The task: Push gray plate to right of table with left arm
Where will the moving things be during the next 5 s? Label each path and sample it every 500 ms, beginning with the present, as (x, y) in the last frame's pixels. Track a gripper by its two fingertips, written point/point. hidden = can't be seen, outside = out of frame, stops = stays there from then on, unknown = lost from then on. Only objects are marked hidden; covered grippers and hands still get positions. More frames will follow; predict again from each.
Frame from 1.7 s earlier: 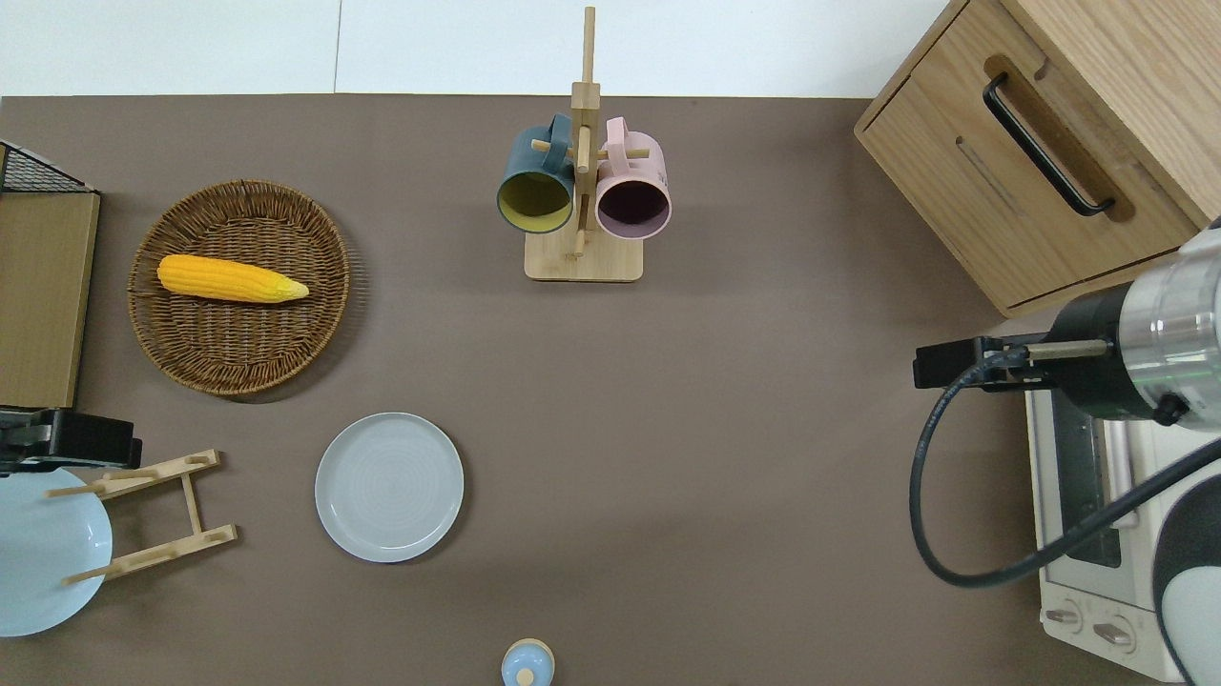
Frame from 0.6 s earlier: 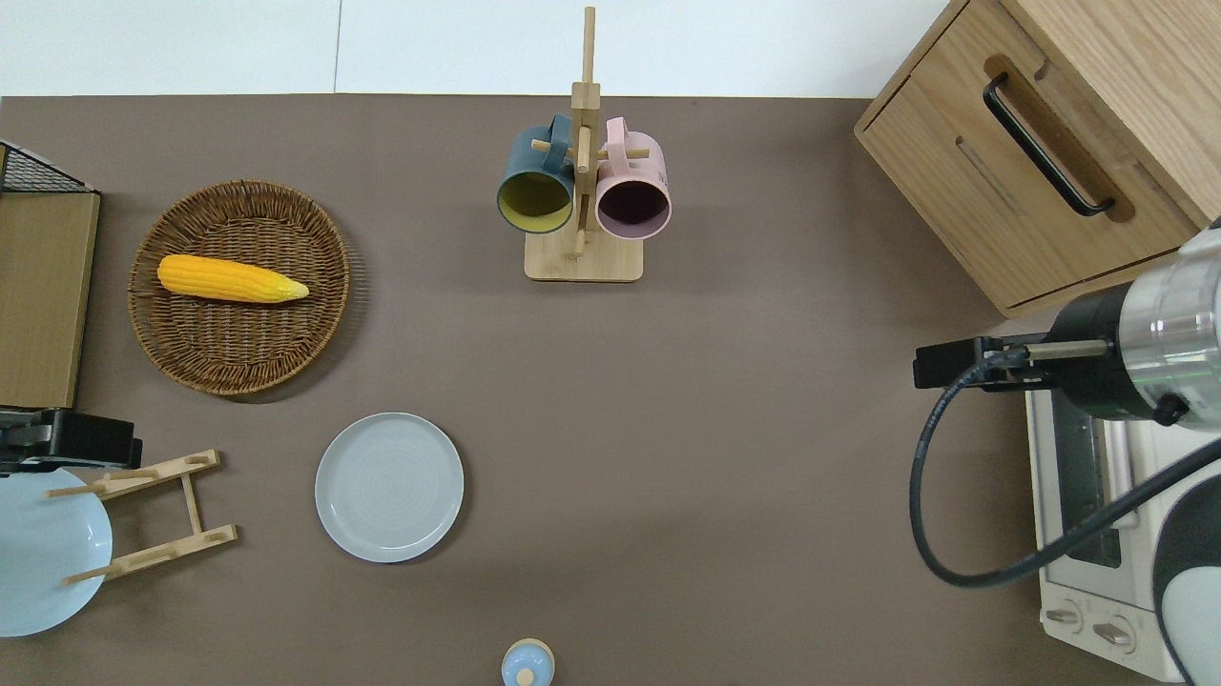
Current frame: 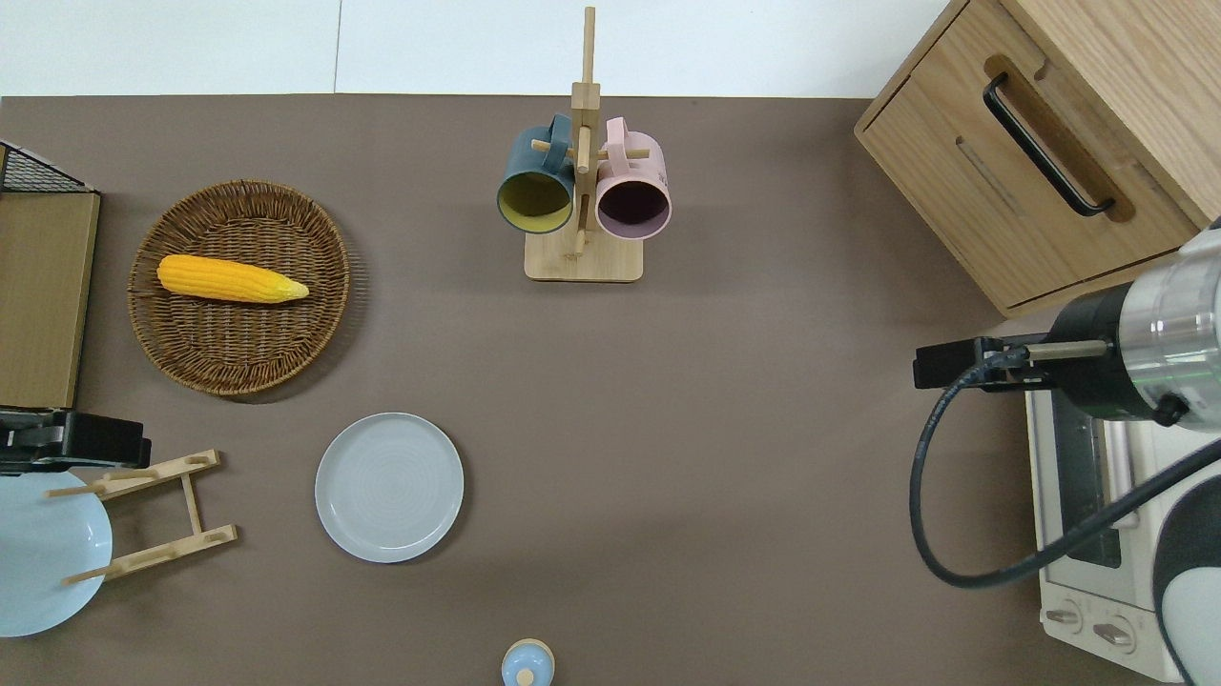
gray plate: (389, 488) (389, 488) (389, 488) (389, 488) (389, 488) (389, 488) (389, 488) (389, 488) (389, 491) (393, 512) (454, 510)
robot's left gripper: (154, 456)/(38, 465) (176, 444)/(68, 454) (230, 441)/(137, 450) (277, 455)/(194, 463) (313, 477)/(238, 483) (334, 501)/(266, 505) (341, 513)/(278, 517) (330, 518)/(306, 519) (321, 517)/(319, 517) (327, 517)/(325, 517) (387, 520)/(386, 521)

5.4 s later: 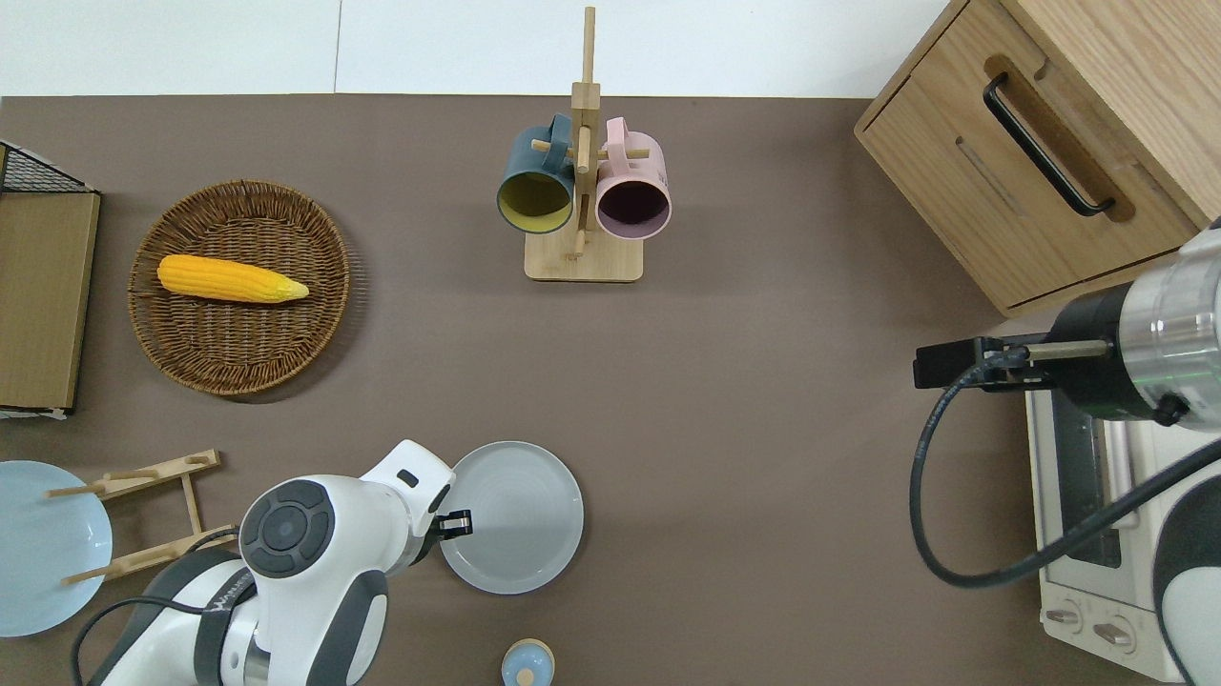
gray plate: (511, 516) (561, 516) (602, 511) (642, 506) (683, 503) (715, 509) (736, 511) stops
robot's left gripper: (439, 531)/(437, 531) (489, 533)/(487, 533) (547, 534)/(545, 534) (585, 525)/(584, 526) (623, 533)/(621, 534) (660, 542)/(658, 543) (677, 540)/(672, 542) (697, 531)/(644, 552) (660, 502)/(590, 519) (562, 479)/(486, 489) (452, 459)/(373, 463)

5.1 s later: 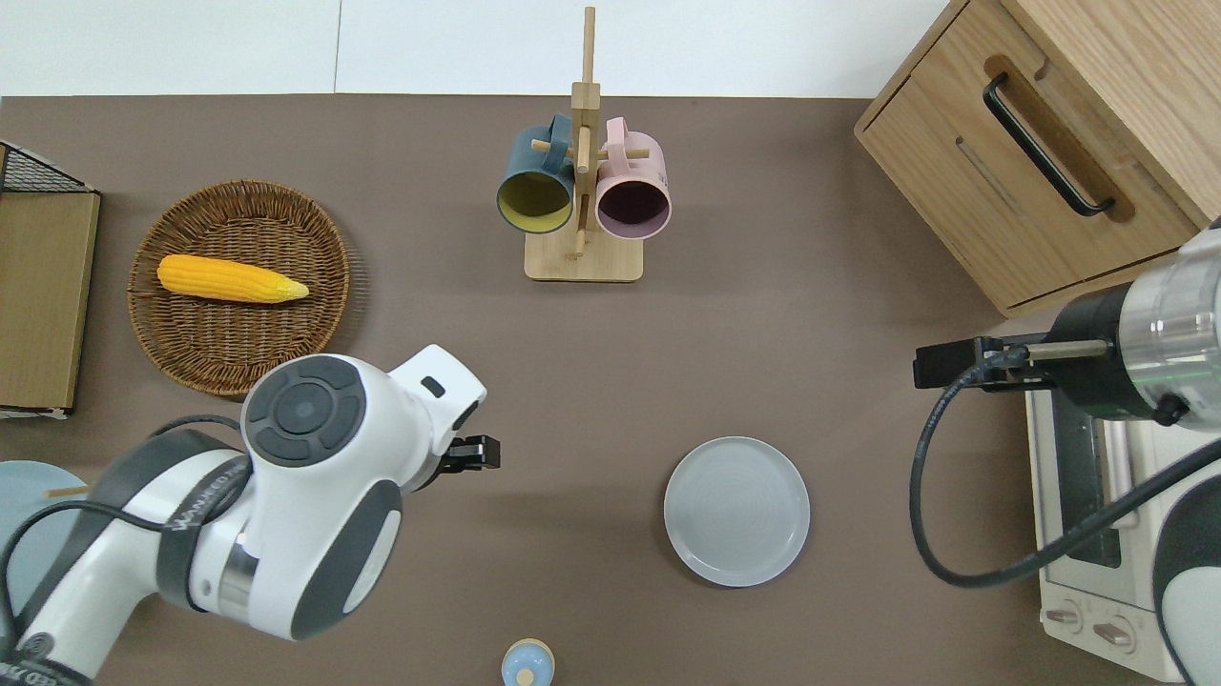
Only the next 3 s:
robot's left gripper: (418, 457)/(338, 459) (269, 460)/(183, 461) (208, 456)/(112, 458) (179, 445)/(75, 446) (178, 429)/(75, 430) stops

